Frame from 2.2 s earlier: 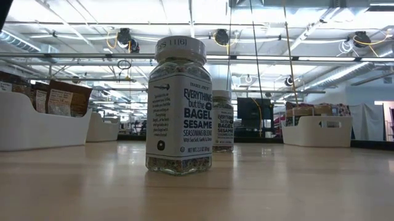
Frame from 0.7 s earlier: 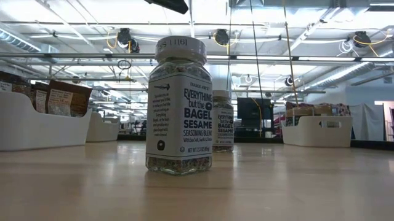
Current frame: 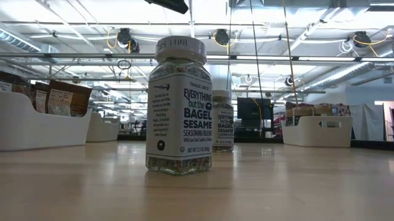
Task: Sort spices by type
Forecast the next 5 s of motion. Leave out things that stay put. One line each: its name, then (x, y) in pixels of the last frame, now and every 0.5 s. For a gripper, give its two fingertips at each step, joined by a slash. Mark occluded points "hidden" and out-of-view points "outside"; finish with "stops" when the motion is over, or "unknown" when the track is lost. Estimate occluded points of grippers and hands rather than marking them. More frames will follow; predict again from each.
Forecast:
brown spice pouch: hidden hidden hidden (274, 32) (267, 93) (264, 115) (266, 115) (269, 114) stops
robot's left gripper: (189, 13)/(185, 6) (189, 13)/(185, 6) (189, 13)/(184, 5) (188, 11)/(182, 1) (188, 11)/(182, 2) (188, 11)/(182, 2) (189, 10)/(183, 0) (189, 7)/outside (233, 7)/outside (275, 60)/(276, 57) (279, 69)/(280, 65)
robot's right gripper: outside outside outside (287, 40)/(284, 41) (276, 104)/(273, 105) (280, 110)/(272, 112) (307, 106)/(291, 112) (329, 40)/(314, 53) (369, 6)/(343, 32) outside/(351, 14) outside/(357, 11)

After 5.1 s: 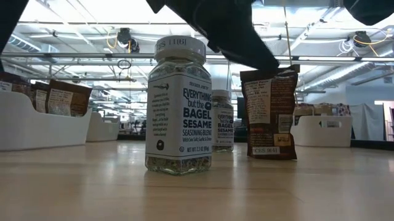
brown spice pouch: (270, 114) (270, 114) (270, 114) (270, 110) (269, 94) (220, 63) (140, 27) (77, 20) (47, 57) (42, 89) (38, 108)
robot's left gripper: (276, 73)/(277, 70) (268, 83)/(269, 79) (267, 88)/(268, 84) (269, 107)/(270, 106) (270, 104)/(270, 104) (247, 24)/(247, 23) (136, 23)/(137, 22) (82, 11)/(82, 11) (49, 53)/(50, 53) (43, 80)/(44, 80) (37, 104)/(38, 104)
robot's right gripper: outside/(357, 11) outside/(353, 11) outside/(350, 11) outside/(350, 13) outside/(350, 13) outside/(351, 14) outside/(351, 14) outside/(350, 15) outside/(333, 18) (344, 10)/(320, 24) (343, 10)/(320, 25)

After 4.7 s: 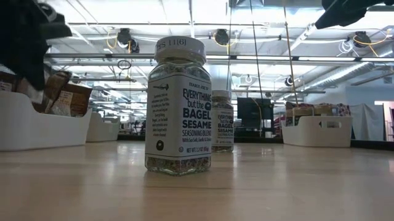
brown spice pouch: (41, 99) (37, 113) (31, 112) (26, 111) stops
robot's left gripper: (41, 90)/(43, 90) (36, 105)/(37, 105) (31, 106)/(37, 106) (28, 85)/(43, 87) (59, 44)/(71, 40) (102, 24)/(111, 8) (155, 23)/outside outside outside (209, 27)/outside (209, 78)/(211, 57)
robot's right gripper: (343, 10)/(320, 25) (343, 10)/(320, 25) (343, 10)/(320, 25) (343, 9)/(319, 24) (343, 9)/(319, 24) (340, 1)/(317, 18) (332, 21)/(308, 33) (326, 22)/(304, 34) (326, 23)/(304, 34) stops

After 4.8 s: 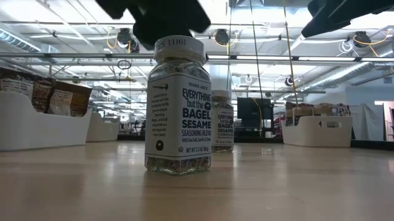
bagel seasoning jar: (179, 106) (179, 106) (179, 106) (186, 88) (196, 48) (158, 40) (134, 52) (119, 76) (103, 101) (99, 110) (98, 116)
robot's left gripper: (210, 64)/(210, 35) (208, 83)/(207, 63) (207, 84)/(204, 63) (210, 83)/(212, 70) (222, 30)/(229, 7) (176, 18)/(180, 7) (136, 48)/(143, 47) (122, 74)/(130, 74) (105, 95)/(114, 97) (98, 96)/(110, 98) (95, 105)/(107, 108)
robot's right gripper: (329, 22)/(306, 34) (329, 22)/(306, 34) (329, 22)/(306, 34) (329, 22)/(306, 34) (330, 25)/(307, 36) (330, 27)/(307, 37) (311, 48)/(295, 52) (309, 84)/(292, 83) (306, 60)/(290, 66) (301, 55)/(285, 60) (303, 56)/(286, 61)

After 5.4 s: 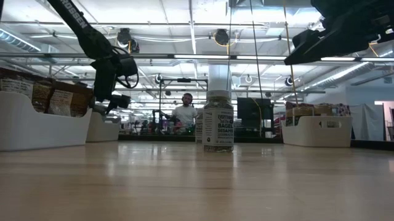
bagel seasoning jar: (203, 126) (203, 126) (203, 126) (203, 126) (203, 126) (203, 126) (203, 126) (204, 126) (204, 126) (204, 126) (202, 117)
robot's left gripper: (94, 110)/(106, 113) (93, 109)/(108, 114) (96, 104)/(110, 109) (128, 86)/(141, 88) (173, 79)/(182, 74) (189, 95)/(200, 89) (204, 107)/(215, 103) (202, 115)/(213, 112) (202, 117)/(213, 115) (202, 116)/(212, 115) (205, 112)/(213, 110)

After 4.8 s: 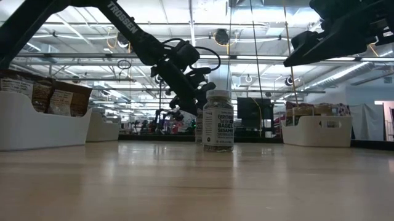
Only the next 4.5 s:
bagel seasoning jar: (203, 126) (191, 102) (141, 90) (101, 98) (94, 108) (92, 115) (91, 119) (90, 123) stops
robot's left gripper: (203, 116)/(211, 115) (194, 92)/(202, 89) (143, 76)/(150, 77) (106, 88)/(115, 90) (95, 102)/(105, 104) (97, 102)/(106, 105) (95, 109)/(103, 113) (96, 108)/(106, 113) (102, 96)/(113, 100) (127, 74)/(137, 70)
robot's right gripper: (303, 60)/(286, 64) (306, 65)/(289, 69) (309, 65)/(292, 71) (313, 68)/(296, 75) (313, 68)/(295, 75) (313, 68)/(295, 75) (313, 68)/(296, 75) (313, 68)/(296, 75) (312, 66)/(294, 73) (305, 54)/(288, 63)

